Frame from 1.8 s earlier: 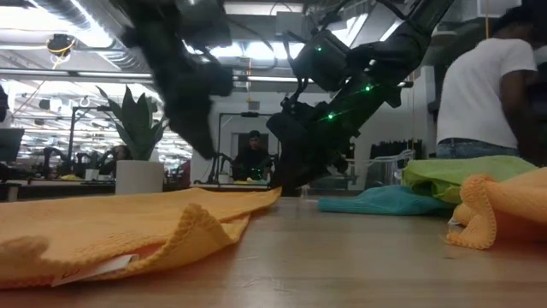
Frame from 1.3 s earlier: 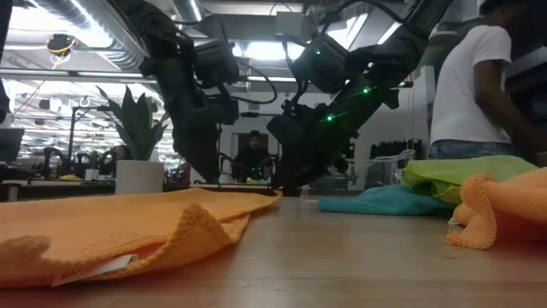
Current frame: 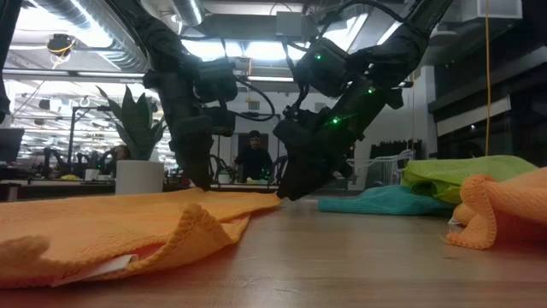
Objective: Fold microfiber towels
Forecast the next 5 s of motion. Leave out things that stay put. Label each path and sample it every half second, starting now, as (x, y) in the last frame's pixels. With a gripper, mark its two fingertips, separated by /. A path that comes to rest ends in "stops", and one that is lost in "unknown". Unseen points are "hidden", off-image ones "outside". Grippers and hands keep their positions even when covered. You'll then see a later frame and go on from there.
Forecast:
robot's left gripper: (204, 189)/(206, 187) (206, 189)/(204, 188) (201, 191)/(199, 191) (199, 182)/(199, 182) (179, 172)/(179, 172) (165, 173)/(165, 174) (150, 171)/(146, 173) (104, 169)/(101, 169) (17, 161)/(5, 157) (21, 122)/outside (3, 84)/outside
robot's right gripper: (276, 195)/(287, 198) (276, 195)/(287, 198) (276, 195)/(287, 198) (280, 199)/(291, 201) (282, 201)/(293, 203) (282, 201)/(293, 203) (281, 201)/(293, 203) (267, 194)/(273, 195) (271, 183)/(264, 184) (254, 114)/(240, 126) (263, 80)/(236, 98)

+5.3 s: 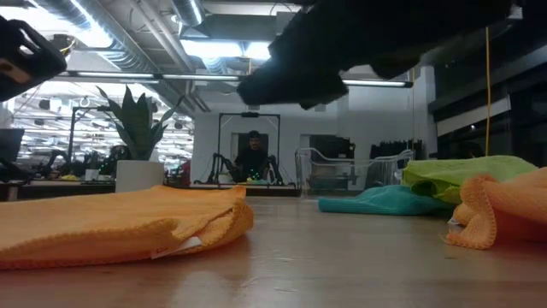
orange microfiber towel: (111, 226) (111, 226) (111, 226) (113, 226) (116, 222) (123, 192) (143, 131) (156, 127) (155, 154) (159, 177) (161, 197)
robot's left gripper: outside outside outside outside outside outside outside outside (120, 91)/(120, 91) (127, 143)/(127, 144) (144, 150)/(131, 160)
robot's right gripper: (262, 80)/(236, 107) (224, 153)/(202, 164) (189, 281)/(175, 250) (217, 285)/(206, 255) (211, 276)/(205, 259) (210, 255)/(210, 254) (247, 61)/(246, 62) outside (229, 113)/(230, 113) (221, 160)/(222, 159) (221, 162)/(224, 158)

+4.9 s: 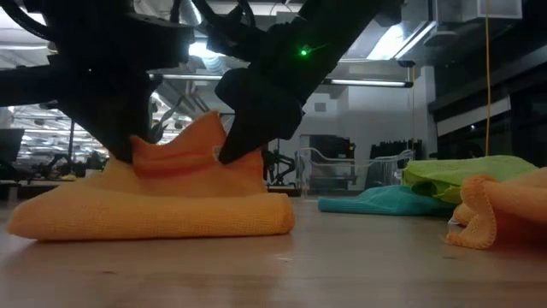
orange microfiber towel: (162, 195) (158, 205) stops
robot's left gripper: (142, 151)/(131, 159) (152, 143)/(136, 157) (69, 156)/(43, 167) outside (85, 196)/(41, 213) (72, 223)/(25, 244) (72, 226)/(36, 244) (108, 216)/(82, 234) (94, 225)/(60, 251) (90, 192)/(47, 216) (86, 219)/(48, 245)
robot's right gripper: (221, 161)/(224, 159) (221, 168)/(232, 159) (277, 151)/(283, 147) (330, 147)/(314, 142) (261, 214)/(253, 200) (272, 240)/(264, 223) stops

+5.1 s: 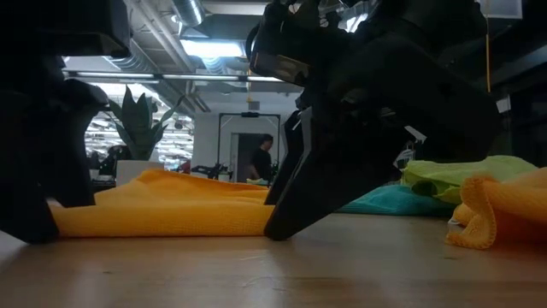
orange microfiber towel: (157, 208) (156, 208) (154, 196) (215, 155) (252, 159) (263, 203) (265, 209) (263, 210) (263, 210) (270, 217) (280, 177)
robot's left gripper: (82, 226)/(45, 253) (69, 237)/(42, 256) (24, 238)/(23, 238) outside (81, 66)/(81, 66) (158, 173)/(158, 173) (172, 177)/(160, 179) (152, 127)/(139, 132) (115, 64)/(106, 67) (163, 39)/(164, 37) (174, 57)/(178, 55)
robot's right gripper: (270, 243)/(264, 227) (270, 243)/(266, 231) (276, 235)/(276, 235) outside (342, 114)/(340, 115) (364, 190)/(363, 190) (364, 193)/(356, 191) (391, 129)/(378, 128) (217, 96)/(219, 107) (203, 203)/(212, 202) (206, 155)/(213, 158)

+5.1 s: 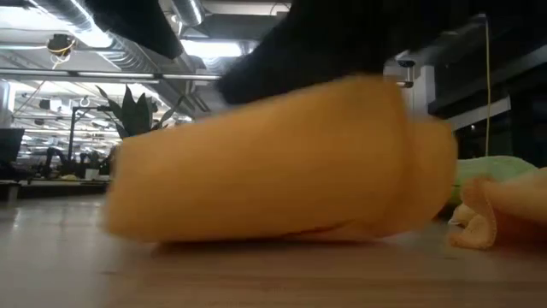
orange microfiber towel: (282, 169) (316, 219) (305, 215) (293, 211) (282, 207) (254, 203) (227, 199) (221, 198) stops
robot's right gripper: (218, 98)/(223, 106) (280, 82)/(273, 100) (319, 156)/(295, 161) (203, 274)/(206, 266) (226, 186)/(242, 190) (131, 62)/(151, 64) (140, 133)/(149, 132) (176, 53)/(164, 74) (254, 124)/(250, 137) (282, 107)/(280, 117) (208, 134)/(210, 139)

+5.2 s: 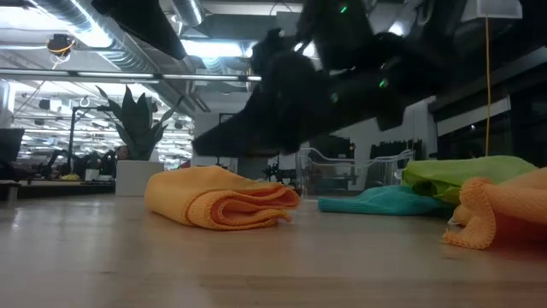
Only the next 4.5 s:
robot's right gripper: (191, 152)/(193, 155) (173, 206)/(182, 209) (180, 140)/(196, 144) (225, 66)/(238, 61) (196, 137)/(204, 141) (216, 170)/(217, 171) (219, 135)/(219, 138) (222, 153)/(223, 155) (200, 204)/(205, 204) (207, 179)/(220, 183)

